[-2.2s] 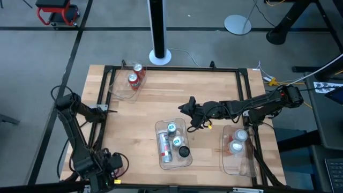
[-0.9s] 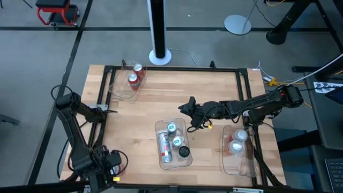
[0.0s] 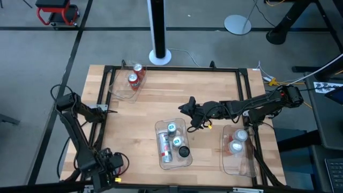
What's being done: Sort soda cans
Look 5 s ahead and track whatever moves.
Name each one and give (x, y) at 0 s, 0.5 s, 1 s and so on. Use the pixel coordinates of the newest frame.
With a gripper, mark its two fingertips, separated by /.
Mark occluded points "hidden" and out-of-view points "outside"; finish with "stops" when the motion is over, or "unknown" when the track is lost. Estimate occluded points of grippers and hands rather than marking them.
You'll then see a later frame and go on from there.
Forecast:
red soda can: (113, 168) hidden hidden hidden hidden hidden hidden (126, 70) (126, 71) (127, 72) hidden
robot's left gripper: (116, 163)/(119, 176) (117, 163)/(121, 174) (126, 150)/(130, 161) (134, 117)/(138, 128) (126, 82)/(134, 90) (118, 61)/(128, 66) (117, 63)/(127, 66) (122, 68)/(131, 71) (122, 70)/(132, 73) (121, 65)/(131, 68) (124, 68)/(134, 75)

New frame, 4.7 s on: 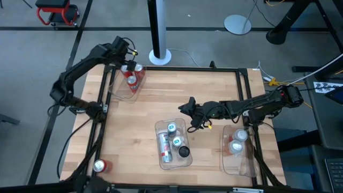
robot's left gripper: (120, 62)/(131, 66) (127, 78)/(136, 86) (132, 110)/(139, 120) (134, 121)/(139, 134) (131, 132)/(135, 146) (111, 153)/(114, 169) (102, 157)/(104, 174) (101, 159)/(103, 175) (102, 159)/(105, 175) (105, 163)/(107, 179) (106, 162)/(108, 178)

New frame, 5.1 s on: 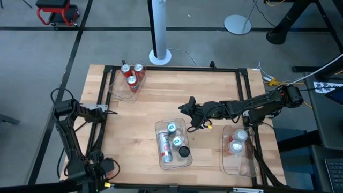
robot's left gripper: (106, 162)/(109, 178) (105, 160)/(109, 176) (102, 164)/(104, 176) (106, 155)/(110, 164) (122, 125)/(128, 133) (121, 93)/(129, 99) (115, 76)/(124, 81) (115, 76)/(124, 80) (117, 82)/(125, 86) (115, 81)/(126, 86) (115, 76)/(125, 82)

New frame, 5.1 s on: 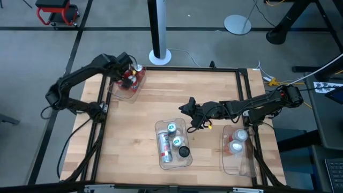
red soda can: (127, 72) (127, 72) (127, 72) (126, 72) (120, 76) (116, 86) (115, 100) (114, 115) (111, 129) (109, 139) (107, 141)
red soda can: (122, 80) hidden (122, 80) (121, 80) hidden hidden hidden hidden hidden (107, 154) (106, 154)
red soda can: (139, 71) (139, 71) (139, 71) (139, 72) (132, 73) (127, 80) (127, 95) (127, 109) (124, 122) (121, 132) (120, 134)
red soda can: (133, 83) hidden (133, 84) (133, 84) (130, 86) (127, 93) (127, 108) (126, 124) (124, 137) (121, 147) (121, 149)
clear plastic bin: (128, 82) (128, 82) (128, 82) (128, 83) (123, 85) (120, 94) (120, 109) (120, 124) (117, 137) (114, 147) (113, 150)
robot's left gripper: (117, 77)/(126, 84) (119, 87)/(124, 97) (119, 93)/(122, 104) (121, 96)/(122, 101) (123, 101)/(123, 102) (124, 111)/(124, 111) (126, 128)/(126, 128) (123, 146)/(123, 147) (120, 161)/(120, 161) (116, 176)/(116, 176) (116, 175)/(116, 176)

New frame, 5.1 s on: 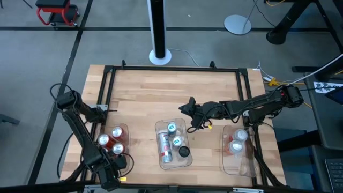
robot's left gripper: (116, 175)/(116, 176) (115, 173)/(115, 177) (126, 155)/(127, 159) (132, 131)/(135, 134) (128, 132)/(131, 135) (130, 133)/(132, 136) (136, 128)/(138, 132) (129, 125)/(135, 131) (128, 128)/(135, 134) (128, 128)/(134, 134) (133, 129)/(138, 136)

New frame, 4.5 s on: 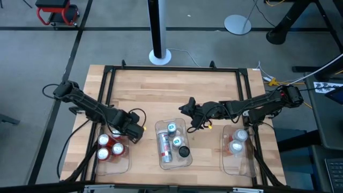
robot's left gripper: (128, 128)/(134, 134) (133, 129)/(138, 136) (133, 131)/(137, 138) (139, 121)/(143, 129) (153, 105)/(157, 112) (152, 113)/(154, 122) (148, 129)/(149, 138) stops
robot's right gripper: (181, 112)/(179, 109) (181, 112)/(179, 109) (181, 111)/(179, 109) (181, 111)/(179, 109) (181, 112)/(179, 109) (189, 128)/(186, 125) (199, 172)/(194, 168) (191, 173)/(187, 169) (190, 168)/(187, 164) (187, 166)/(184, 163) (181, 168)/(180, 167)

